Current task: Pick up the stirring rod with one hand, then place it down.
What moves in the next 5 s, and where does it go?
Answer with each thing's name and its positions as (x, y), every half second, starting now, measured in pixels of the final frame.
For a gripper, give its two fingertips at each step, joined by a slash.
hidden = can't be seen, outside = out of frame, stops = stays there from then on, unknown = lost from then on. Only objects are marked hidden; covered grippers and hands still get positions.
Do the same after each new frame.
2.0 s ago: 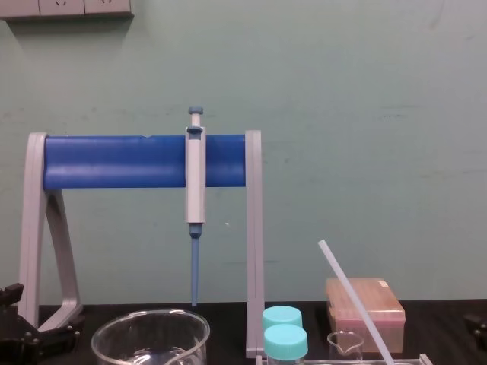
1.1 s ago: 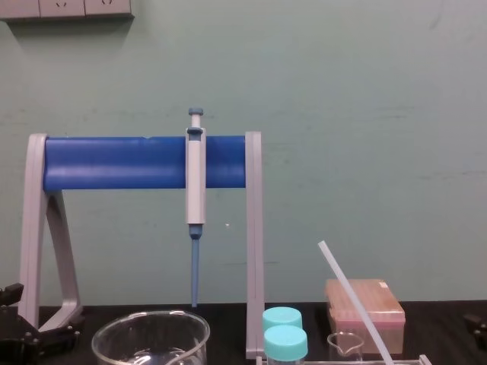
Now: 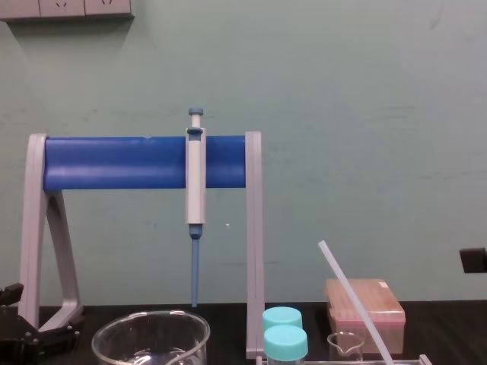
white stirring rod: (376, 337) (376, 337) (376, 337) (376, 337) (376, 337) (376, 337) (378, 336) (387, 327) (399, 292) (413, 225) (422, 191)
right black gripper: (464, 261)/(485, 251) (436, 287)/(456, 262) (383, 294)/(402, 269) (343, 310)/(365, 284) (328, 317)/(353, 291) (336, 310)/(346, 296) (347, 308)/(352, 302) (359, 297)/(363, 292) (374, 257)/(378, 254) (391, 187)/(396, 184) (402, 151)/(407, 150)

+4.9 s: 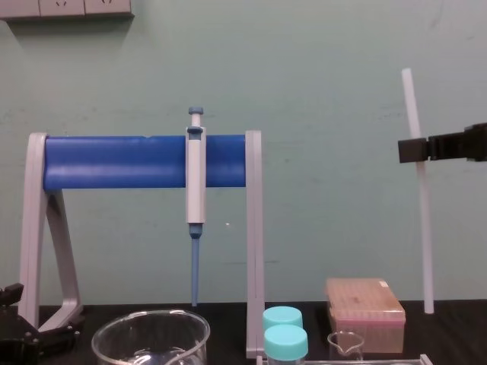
white stirring rod: (422, 191) (423, 189) (425, 188) (425, 188) (425, 188) (424, 189) (422, 189) (417, 203) (410, 244) (406, 257) (402, 274)
right black gripper: (402, 151)/(406, 150) (403, 150)/(407, 149) (404, 149)/(409, 148) (404, 149)/(409, 148) (404, 149)/(409, 148) (403, 149)/(408, 148) (402, 150)/(406, 149) (396, 163)/(401, 162) (390, 204)/(395, 202) (388, 217)/(393, 214) (384, 236)/(388, 232)

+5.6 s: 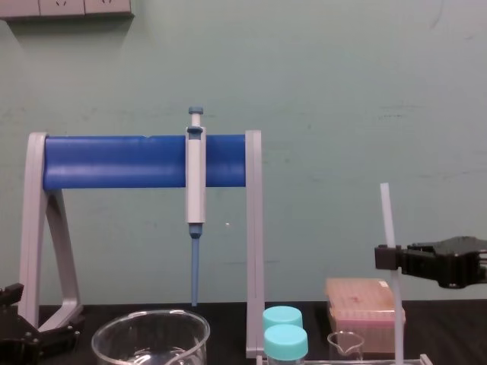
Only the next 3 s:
white stirring rod: (396, 295) (397, 311) (396, 323) (389, 325) (392, 331) (398, 338) (398, 338)
right black gripper: (378, 259)/(383, 255) (379, 275)/(384, 271) (378, 289)/(385, 283) (369, 292)/(390, 278) (374, 284)/(403, 265) (422, 269)/(435, 254) (457, 293)/(441, 280)

